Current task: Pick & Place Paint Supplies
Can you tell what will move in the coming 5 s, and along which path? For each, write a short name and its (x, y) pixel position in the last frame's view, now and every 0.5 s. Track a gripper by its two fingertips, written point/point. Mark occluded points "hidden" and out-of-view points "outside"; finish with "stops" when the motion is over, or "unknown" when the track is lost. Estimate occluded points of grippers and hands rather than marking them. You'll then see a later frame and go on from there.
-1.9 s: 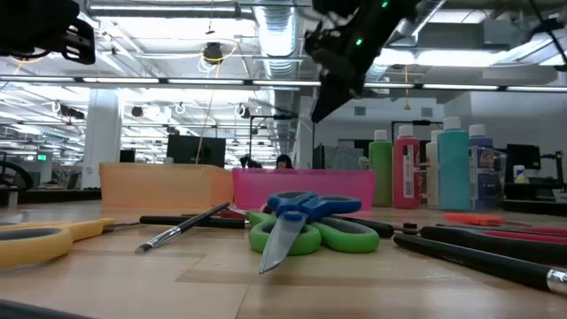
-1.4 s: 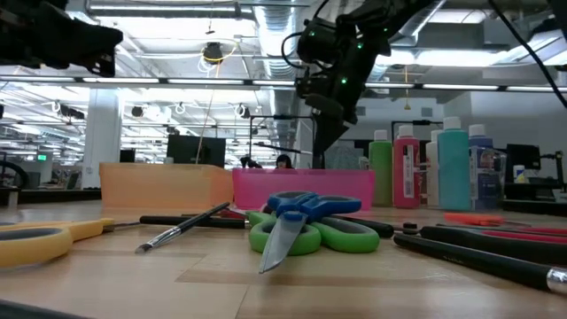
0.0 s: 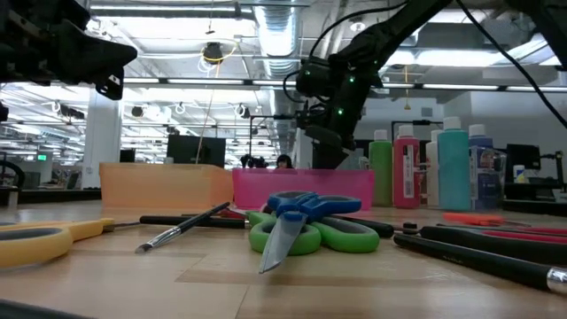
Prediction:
robot's left gripper: (135, 54)/(135, 54) (135, 54)/(135, 54) (135, 55)/(135, 54) (135, 54)/(135, 54) (135, 54)/(135, 54) (135, 52)/(135, 51) (136, 53)/(136, 53) (137, 55)/(137, 55) (137, 55)/(137, 55) (135, 25)/(135, 25) (133, 16)/(133, 15)
robot's right gripper: (318, 182)/(318, 182) (315, 176)/(319, 176) (317, 110)/(320, 114) (351, 87)/(352, 93) (396, 85)/(394, 92) (444, 43)/(434, 59) (453, 45)/(439, 64) (451, 99)/(438, 112) (454, 106)/(435, 121) (435, 115)/(427, 129) (443, 190)/(435, 191)

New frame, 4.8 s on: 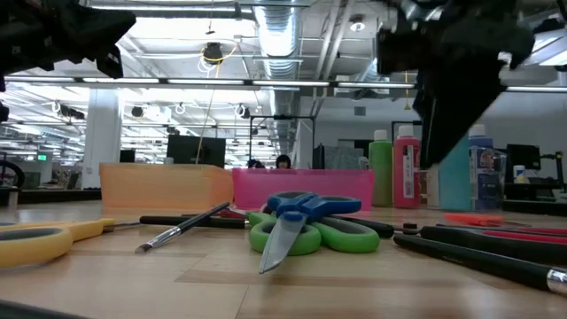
orange scissors: (482, 220) (482, 220) (482, 220) (483, 219) (484, 219) (485, 219) (487, 220) (480, 219) (470, 219) stops
robot's left gripper: (134, 17)/(134, 17) (133, 15)/(133, 15) (133, 15)/(133, 15) (132, 10)/(132, 10) (132, 11)/(132, 10) (136, 30)/(135, 30) (137, 66)/(137, 66) stops
robot's right gripper: (429, 166)/(423, 169) (451, 192)/(443, 194) (485, 199)/(482, 192) (487, 209)/(496, 209) (493, 235)/(501, 231) (488, 227)/(491, 226) (489, 227)/(489, 227) (477, 219)/(477, 219) (449, 190)/(450, 190) (448, 185)/(450, 185) (459, 213)/(471, 213)

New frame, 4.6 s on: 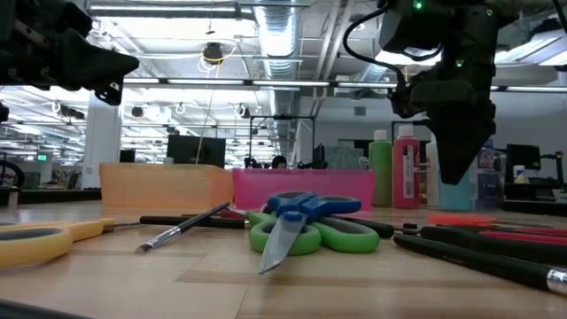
orange scissors: (470, 220) (470, 220) (472, 220) (483, 220) (499, 221) (504, 221) (493, 220) (493, 220) (490, 221) stops
robot's right gripper: (447, 186)/(451, 186) (453, 216)/(465, 218) (467, 224)/(475, 225) (489, 228)/(495, 227) (516, 228)/(519, 226) (510, 222)/(510, 222) (465, 184)/(465, 184) (490, 217)/(497, 213) (491, 207)/(501, 205) (464, 220)/(468, 220) (469, 232)/(468, 231)

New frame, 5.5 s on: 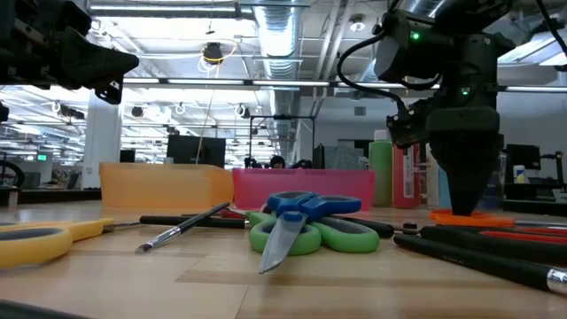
orange scissors: (485, 220) (472, 211) (429, 183) (398, 174) (318, 132) (239, 101) (199, 123) (189, 150) (192, 160) hidden hidden
robot's right gripper: (469, 236)/(470, 235) (445, 211)/(447, 211) (401, 181)/(401, 181) (390, 177)/(390, 177) (305, 132)/(305, 132) (246, 74)/(246, 74) (202, 106)/(202, 106) (193, 143)/(193, 143) (201, 156)/(201, 156) (202, 158)/(205, 158) (209, 119)/(217, 120)

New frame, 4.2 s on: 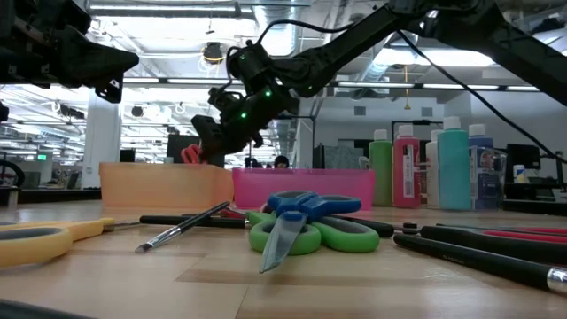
red and black scissors: (509, 241) (509, 241) (509, 241) (509, 241) (509, 241) (509, 241) (509, 241) (505, 238) (504, 236) (510, 203) (516, 153)
robot's right gripper: (203, 157)/(203, 157) (201, 158)/(206, 158) (227, 76)/(235, 81) (273, 20)/(271, 37) (388, 151)/(393, 160) outside/(550, 196) (563, 242)/(535, 229) outside/(559, 268) outside (557, 219)/(555, 218) (498, 143)/(498, 143)

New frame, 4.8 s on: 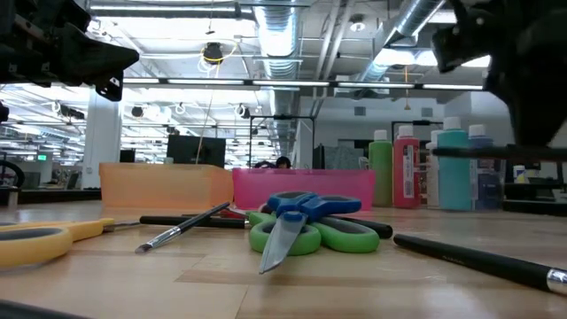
red and black scissors: (516, 153) hidden hidden hidden hidden (197, 62) (183, 116) (181, 157) (183, 167) hidden hidden
robot's right gripper: (524, 164)/(524, 164) (463, 122)/(463, 122) (375, 77)/(375, 78) outside outside (209, 91)/(210, 92) (202, 128)/(203, 128) (200, 166)/(202, 166) (207, 174)/(210, 174) (204, 173)/(213, 172) (245, 60)/(255, 62)

